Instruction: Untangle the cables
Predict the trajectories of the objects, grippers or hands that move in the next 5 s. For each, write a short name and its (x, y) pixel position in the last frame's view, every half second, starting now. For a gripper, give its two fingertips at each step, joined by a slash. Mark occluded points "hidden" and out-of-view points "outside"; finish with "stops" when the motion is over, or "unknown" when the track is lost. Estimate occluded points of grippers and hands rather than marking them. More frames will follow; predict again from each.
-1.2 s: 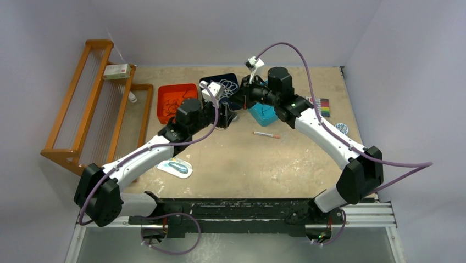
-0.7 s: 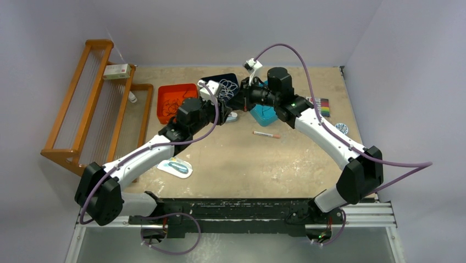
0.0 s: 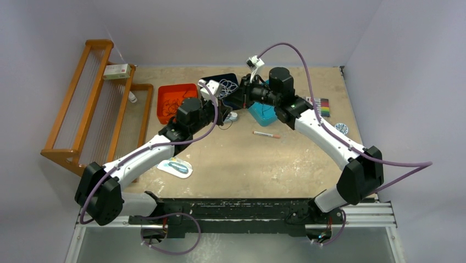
thin dark cable: (226, 120) (221, 118) (223, 117) (225, 116) (225, 109) (219, 92) (203, 76) (186, 69) (172, 73) (175, 84) (178, 96)
robot's left gripper: (231, 107)/(232, 108) (227, 103)/(228, 103) (229, 102)/(230, 102) (231, 102)/(232, 103) (230, 101)/(231, 101) (223, 87)/(224, 87) (209, 73)/(210, 73) (187, 55)/(188, 55) (162, 43)/(163, 43) (184, 57)/(186, 57) (176, 61)/(177, 61)
robot's right gripper: (225, 98)/(226, 97) (239, 107)/(248, 103) (232, 108)/(240, 102) (226, 111)/(233, 106) (227, 111)/(229, 110) (228, 115)/(231, 114) (230, 121)/(234, 120) (232, 128)/(237, 127) (233, 129)/(238, 128) (230, 126)/(234, 124) (228, 126)/(232, 122)

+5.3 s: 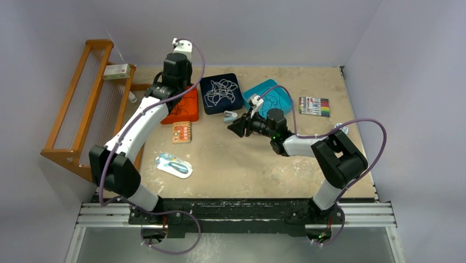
robot's left gripper: (182, 73)/(183, 73) (176, 71)/(177, 71) (163, 47)/(164, 47) (174, 50)/(175, 50) (171, 70)/(172, 70) (181, 86)/(181, 86) (179, 91)/(186, 90) (171, 84)/(183, 81) (167, 87)/(181, 83) (159, 116)/(174, 109) (158, 134)/(172, 125)
robot's right gripper: (228, 126)/(232, 122) (228, 126)/(233, 122) (228, 125)/(233, 120) (229, 125)/(234, 120) (229, 125)/(234, 120) (229, 126)/(234, 121) (229, 126)/(235, 121) (231, 125)/(237, 119) (256, 100)/(273, 96) (279, 102)/(303, 101) (283, 114)/(305, 115)

